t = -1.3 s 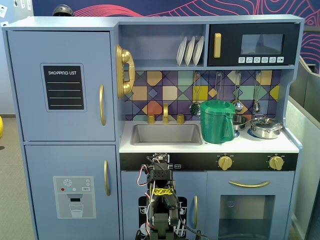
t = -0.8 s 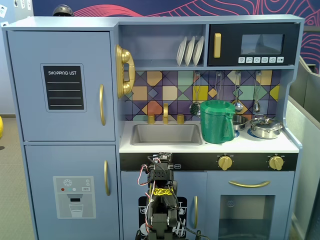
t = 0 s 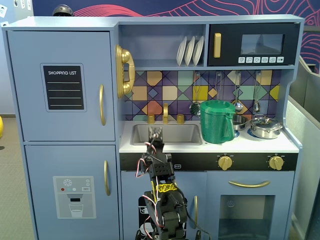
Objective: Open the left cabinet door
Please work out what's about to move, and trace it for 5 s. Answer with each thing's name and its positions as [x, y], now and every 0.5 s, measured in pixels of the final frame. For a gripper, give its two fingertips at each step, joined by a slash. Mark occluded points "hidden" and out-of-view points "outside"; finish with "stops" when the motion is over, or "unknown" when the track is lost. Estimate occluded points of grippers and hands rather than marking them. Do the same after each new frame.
blue cabinet door with shopping list: [64, 86] [64, 86] [64, 86] [64, 86] [63, 87] [63, 88] [62, 89] [60, 90] [58, 92] [48, 96] [40, 98]
gripper: [152, 167]/[151, 167] [131, 132]/[130, 132] [110, 119]/[104, 120] [106, 111]/[100, 114] [95, 111]/[90, 113] [82, 120]/[78, 125] [115, 117]/[111, 120] [129, 121]/[124, 122] [109, 118]/[106, 120] [77, 130]/[74, 133] [92, 130]/[90, 133]

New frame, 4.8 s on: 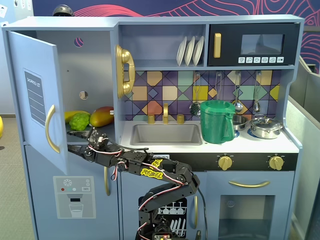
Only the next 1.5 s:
gripper: [67, 135]/[65, 139] [155, 159]/[153, 160] [168, 202]/[165, 201] [167, 209]/[164, 209]

